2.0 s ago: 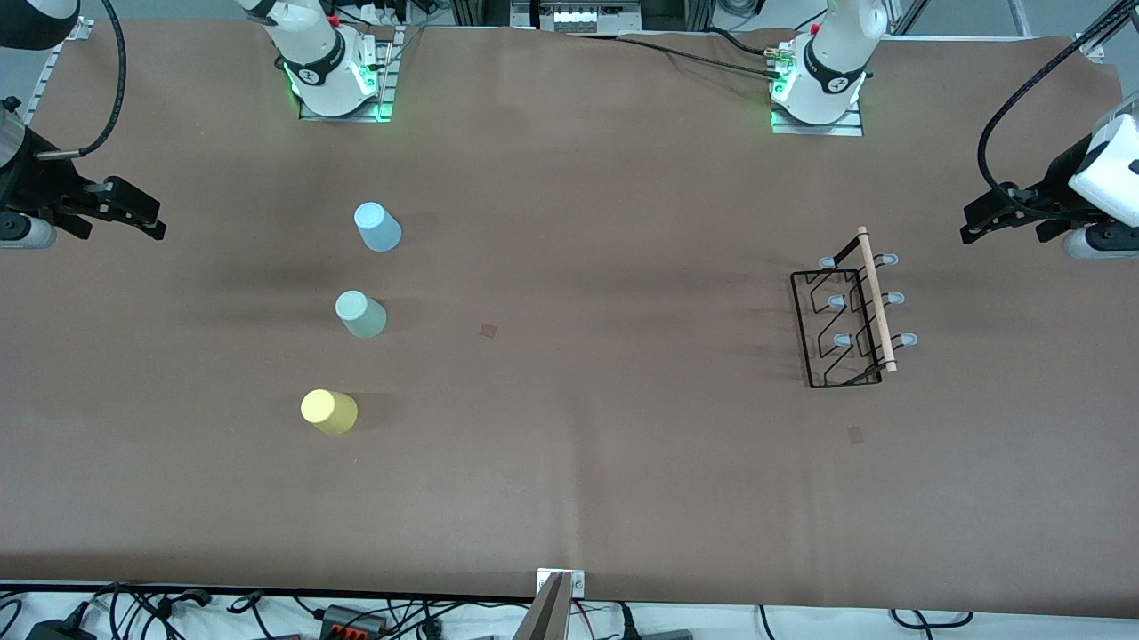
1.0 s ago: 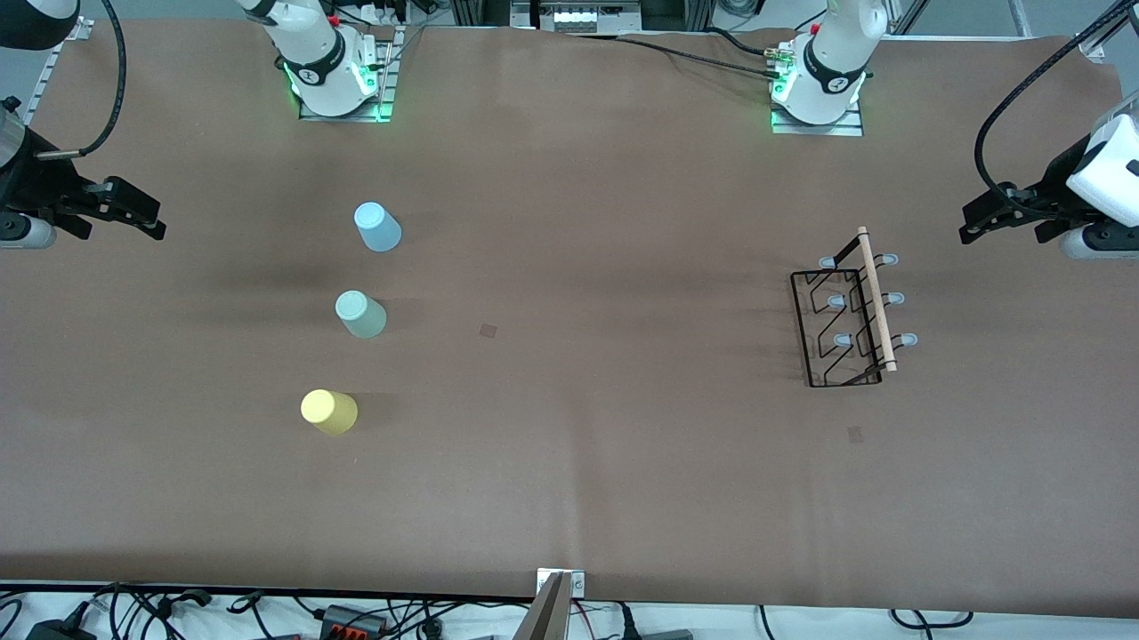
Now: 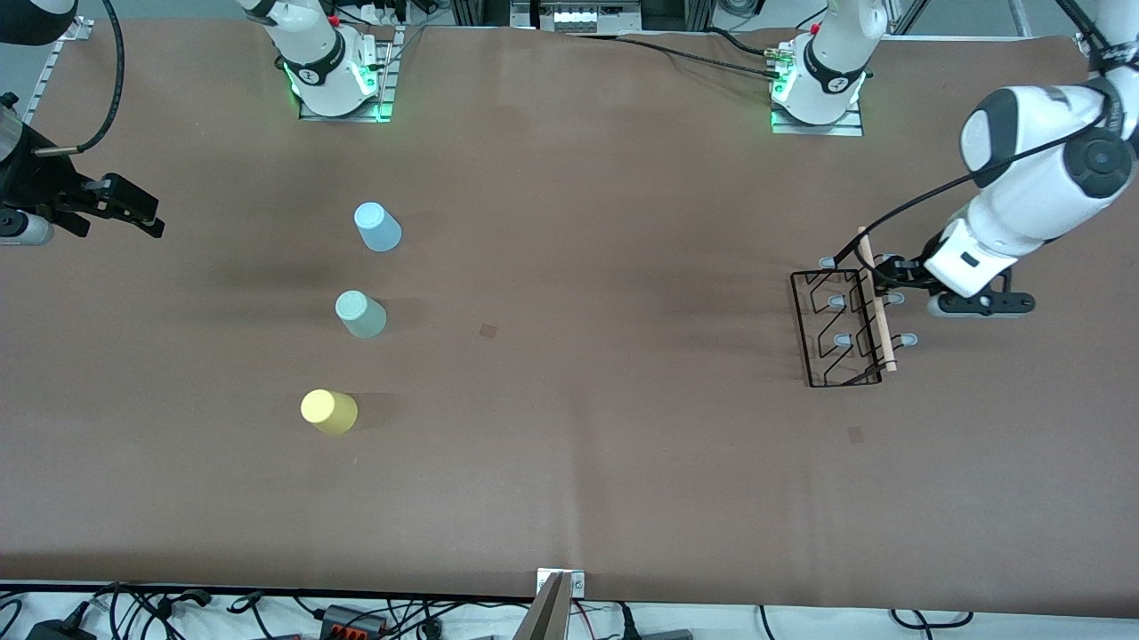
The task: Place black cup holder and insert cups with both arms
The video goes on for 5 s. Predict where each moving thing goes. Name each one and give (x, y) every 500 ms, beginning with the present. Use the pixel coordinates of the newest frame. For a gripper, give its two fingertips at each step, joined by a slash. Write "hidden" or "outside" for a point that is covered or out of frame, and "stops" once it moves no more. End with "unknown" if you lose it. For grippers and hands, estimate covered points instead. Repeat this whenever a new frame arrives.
black wire cup holder with wooden handle: (851, 316) (851, 316) (849, 310) (848, 304) (825, 309) (713, 311) (624, 311) (568, 316) stops
pale green cup: (361, 315) (361, 315) (361, 315) (361, 315) (361, 315) (361, 315) (361, 315) (361, 315) (359, 315) (359, 320) (433, 293)
robot's left gripper: (878, 292)/(928, 291) (858, 287)/(898, 285) (859, 290)/(886, 289) (866, 287)/(874, 287) (841, 283)/(851, 283) (726, 278)/(736, 278) (617, 279)/(626, 279) (561, 285)/(569, 285) (542, 286)/(559, 285) (695, 301)/(758, 292) (933, 260)/(1004, 242)
robot's right gripper: (89, 231)/(158, 232) (93, 232)/(160, 233) (108, 240)/(173, 241) (160, 260)/(221, 263) (263, 293)/(318, 291) (295, 310)/(345, 310) (322, 306)/(370, 309) (326, 304)/(372, 307) (335, 306)/(369, 308) (322, 312)/(358, 315) (402, 281)/(439, 282)

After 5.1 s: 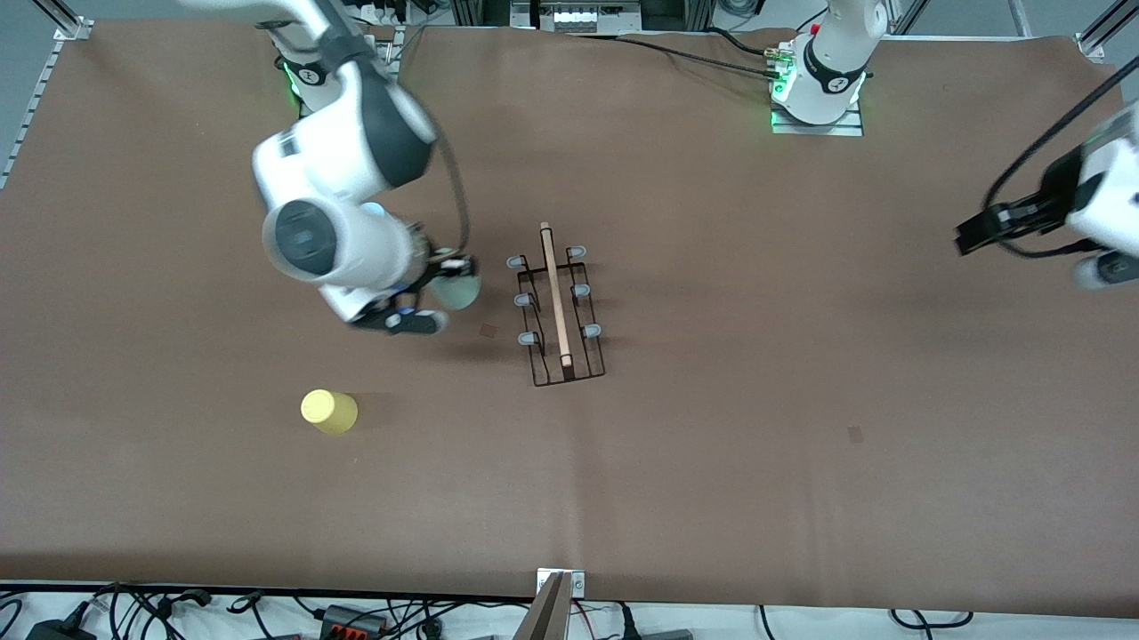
pale green cup: (454, 284) (503, 263) (512, 268) stops
yellow cup: (329, 411) (329, 411) (329, 411) (329, 411) (329, 411) (329, 411) (329, 411) (329, 411) (331, 412) (391, 388) (478, 350)
robot's left gripper: (962, 246)/(1035, 228) (946, 258)/(1013, 240) (944, 251)/(1010, 234) (950, 253)/(1016, 235) (948, 247)/(1015, 230) stops
robot's right gripper: (428, 267)/(465, 270) (480, 235)/(517, 240) (493, 250)/(528, 255) (482, 254)/(533, 262) (335, 338)/(387, 358) (291, 400)/(343, 411) (286, 404)/(338, 409) (293, 406)/(344, 410) (304, 409)/(339, 410) (336, 395)/(375, 392) (447, 344)/(487, 341)

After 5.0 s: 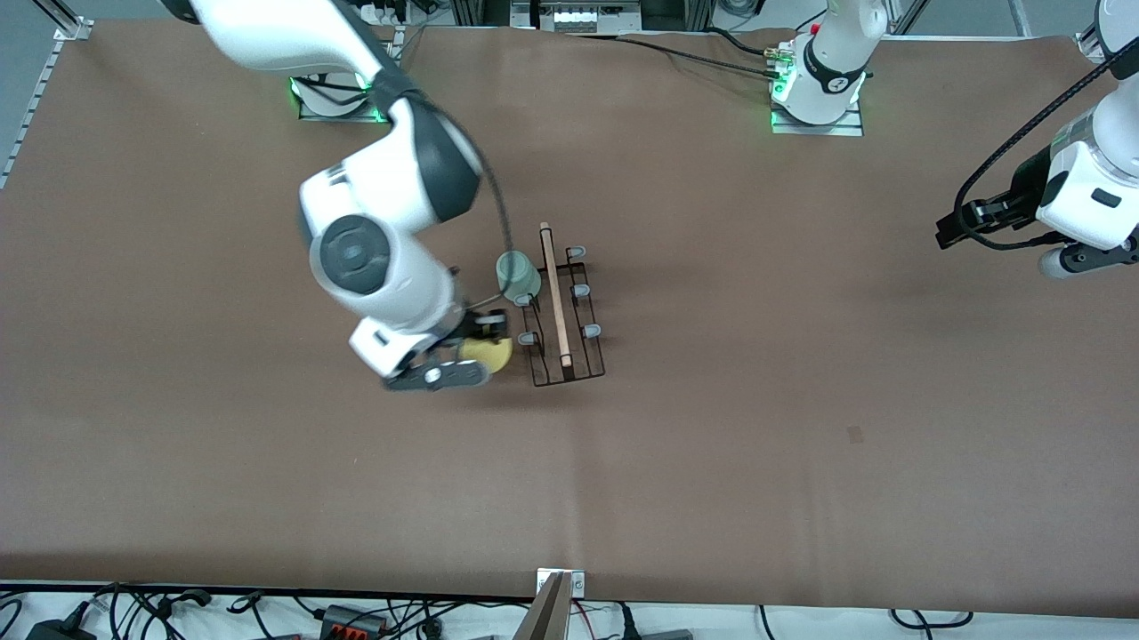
yellow cup: (486, 347) (524, 340) stops
robot's right gripper: (455, 341)/(495, 338) (497, 336)/(535, 333) (500, 336)/(538, 334) (487, 336)/(541, 336) (356, 345)/(415, 349) (237, 345)/(300, 357) (102, 322)/(166, 329) (61, 281)/(132, 284) (84, 256)/(152, 258) stops

